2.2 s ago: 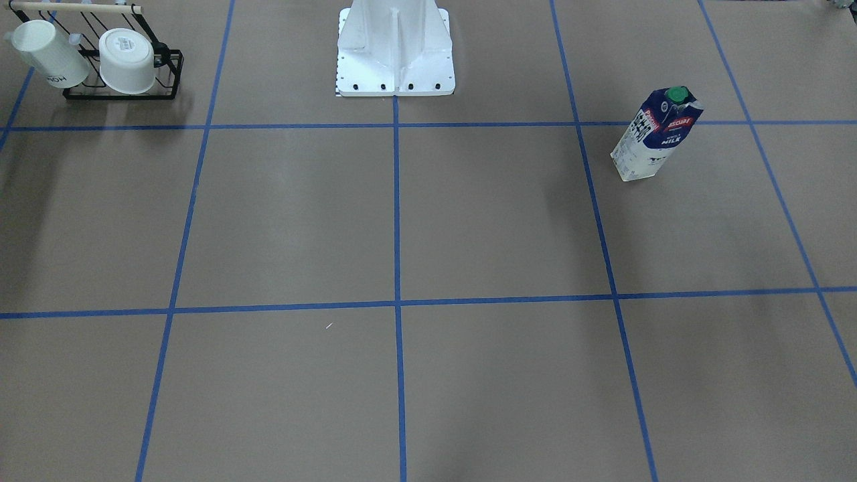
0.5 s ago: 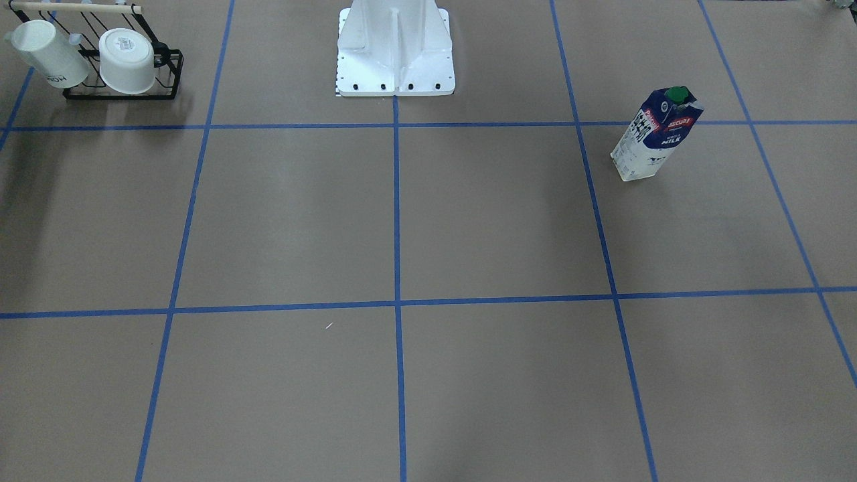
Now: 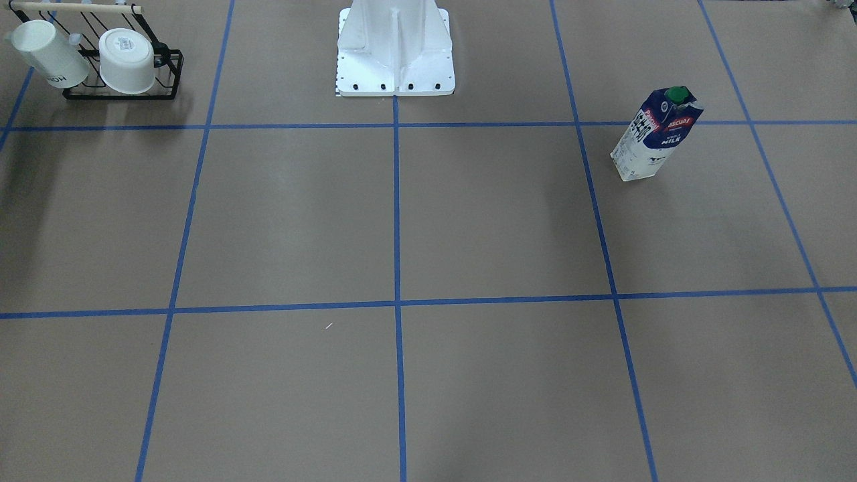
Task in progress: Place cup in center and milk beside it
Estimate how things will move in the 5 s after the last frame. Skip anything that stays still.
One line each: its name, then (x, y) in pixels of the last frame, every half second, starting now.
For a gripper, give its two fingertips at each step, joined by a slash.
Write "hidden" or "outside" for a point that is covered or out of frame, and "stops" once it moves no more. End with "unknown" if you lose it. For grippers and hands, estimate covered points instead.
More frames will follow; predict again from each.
white cup: hidden hidden hidden hidden hidden hidden (107, 253) (203, 209) (263, 175) (297, 149) (308, 141)
robot's right gripper: outside outside outside outside outside outside (120, 243)/(117, 243) (223, 199)/(220, 199) (293, 150)/(291, 150) (323, 128)/(320, 129) (345, 130)/(313, 132)

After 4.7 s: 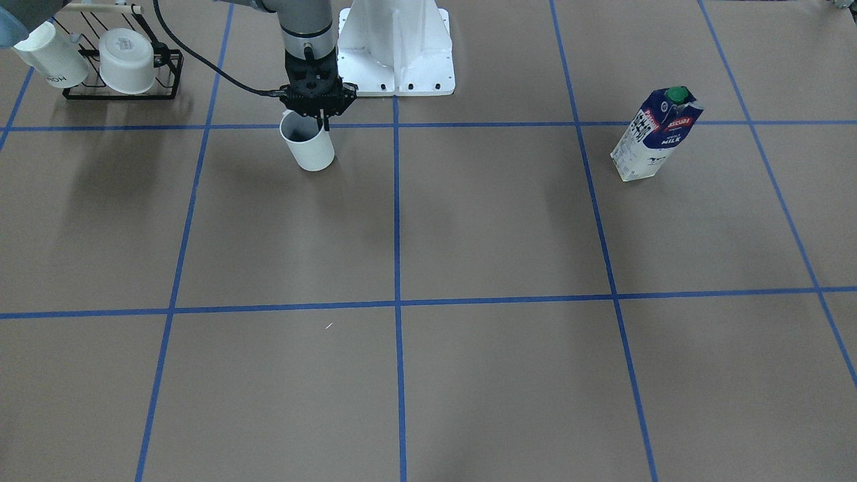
blue and white milk carton: (655, 134) (655, 134) (655, 134) (655, 134) (655, 134) (655, 134) (655, 134) (653, 134) (640, 138) (616, 140) (553, 137)
robot's left gripper: outside outside outside outside/(829, 163) (797, 130)/(749, 120) (717, 111)/(673, 109) (687, 114)/(643, 116) (679, 120)/(647, 121) (672, 121)/(648, 121) (646, 122)/(623, 121) (577, 117)/(554, 118)
robot's right gripper: (329, 129)/(322, 129) (350, 133)/(303, 136) (275, 183)/(214, 190) (71, 243)/outside outside outside stops

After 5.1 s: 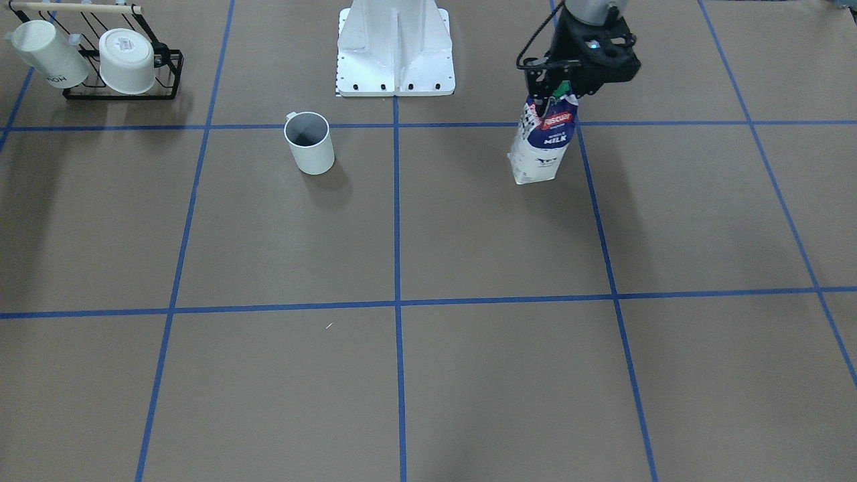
blue and white milk carton: (542, 137) (479, 135) (416, 133) (382, 133) (376, 135) stops
robot's left gripper: (561, 112)/(537, 114) (465, 100)/(441, 101) (411, 105)/(388, 105) (389, 113)/(366, 112) (394, 106)/(355, 103) (433, 112)/(379, 104) (636, 199)/(577, 187) outside/(798, 197) outside outside outside

